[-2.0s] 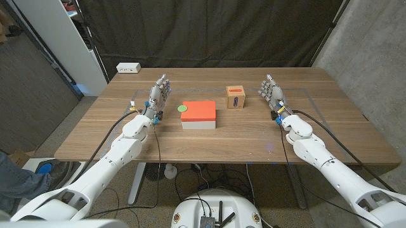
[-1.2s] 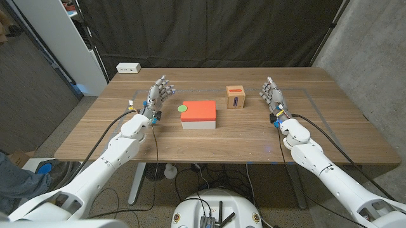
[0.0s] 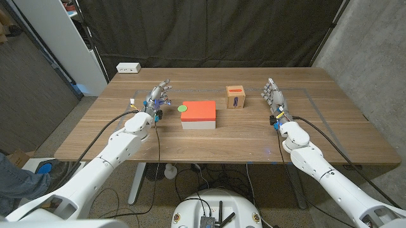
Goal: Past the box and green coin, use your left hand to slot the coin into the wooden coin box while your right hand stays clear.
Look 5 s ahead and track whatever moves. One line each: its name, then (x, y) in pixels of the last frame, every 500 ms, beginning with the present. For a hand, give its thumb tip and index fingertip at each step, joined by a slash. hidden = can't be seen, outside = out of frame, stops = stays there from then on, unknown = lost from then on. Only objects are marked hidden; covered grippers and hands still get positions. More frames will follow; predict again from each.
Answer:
left robot hand: (169, 80)/(171, 87) (168, 83)/(171, 89) (167, 90)/(170, 92) (167, 93)/(168, 97) (167, 96)/(168, 100) (167, 100)/(169, 104) (170, 104)/(172, 108) (167, 106)/(169, 111) (164, 108)/(166, 113) (166, 108)/(167, 113) (167, 105)/(169, 111)
right robot hand: (270, 79)/(266, 85) (271, 80)/(266, 87) (271, 82)/(267, 89) (271, 83)/(268, 90) (274, 84)/(271, 91) (278, 85)/(275, 90) (280, 84)/(275, 89) (279, 85)/(275, 91) (277, 86)/(274, 92) (276, 88)/(272, 93) (275, 90)/(271, 95)

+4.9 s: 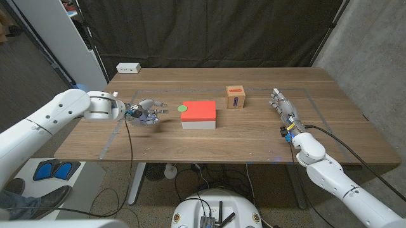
left robot hand: (166, 105)/(168, 111) (169, 106)/(171, 111) (171, 106)/(173, 112) (172, 106)/(174, 112) (174, 106)/(175, 113) (175, 106)/(177, 112) (177, 106)/(179, 112) stops

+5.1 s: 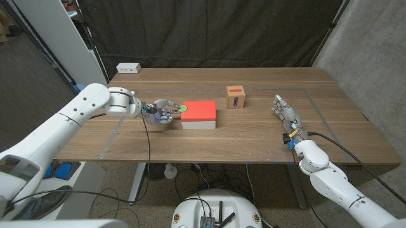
green coin: (182, 108) (183, 108) (184, 108) (185, 106) (183, 104) (181, 99) (184, 92) (188, 85) (191, 78) (196, 73) (200, 67)
left robot hand: (180, 107)/(181, 112) (180, 107)/(182, 111) (181, 108)/(181, 110) (182, 106)/(183, 109) (179, 104)/(180, 106) (178, 99)/(178, 101) (181, 92)/(181, 94) (186, 85)/(185, 87) (189, 78)/(187, 80) (193, 72)/(192, 73) (198, 66)/(196, 67)
right robot hand: (277, 96)/(274, 101) (278, 96)/(275, 101) (279, 96)/(276, 102) (280, 97)/(276, 103) (278, 96)/(275, 101) (278, 95)/(276, 100) (281, 95)/(278, 99) (284, 94)/(281, 99) (286, 94)/(283, 99) stops

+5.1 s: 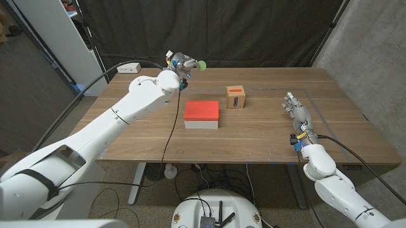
green coin: (201, 66) (208, 63) (216, 62) (222, 63) (227, 64) (232, 66) hidden hidden hidden hidden hidden
left robot hand: (199, 65)/(197, 66) (206, 62)/(205, 64) (214, 62)/(213, 62) (222, 63)/(219, 62) (226, 65)/(226, 62) (230, 68)/(231, 65) (232, 72)/(233, 70) (233, 75)/(234, 73) (234, 79)/(235, 76) (234, 81)/(235, 79) (234, 83)/(235, 81)

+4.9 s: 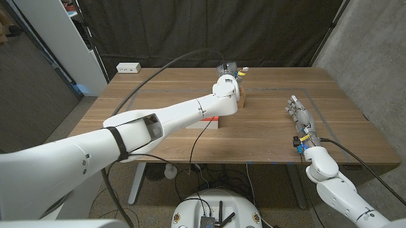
robot's left hand: (236, 80) (237, 82) (237, 83) (237, 85) (237, 85) (237, 86) (237, 88) stops

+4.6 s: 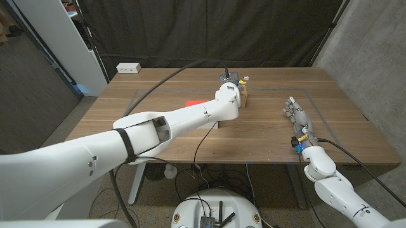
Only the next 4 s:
left robot hand: (236, 89)/(237, 85) (237, 88)/(236, 84) (239, 87)/(236, 83) (242, 83)/(237, 78) (239, 79)/(234, 73) (235, 72)/(228, 67) (223, 76)/(218, 70) (207, 80)/(200, 74) (189, 84)/(185, 79)
right robot hand: (291, 98)/(287, 103) (291, 98)/(287, 103) (291, 98)/(287, 103) (291, 98)/(287, 103) (290, 96)/(286, 101) (287, 95)/(284, 99) (282, 94)/(280, 99) (277, 93)/(273, 98) (273, 92)/(268, 96)

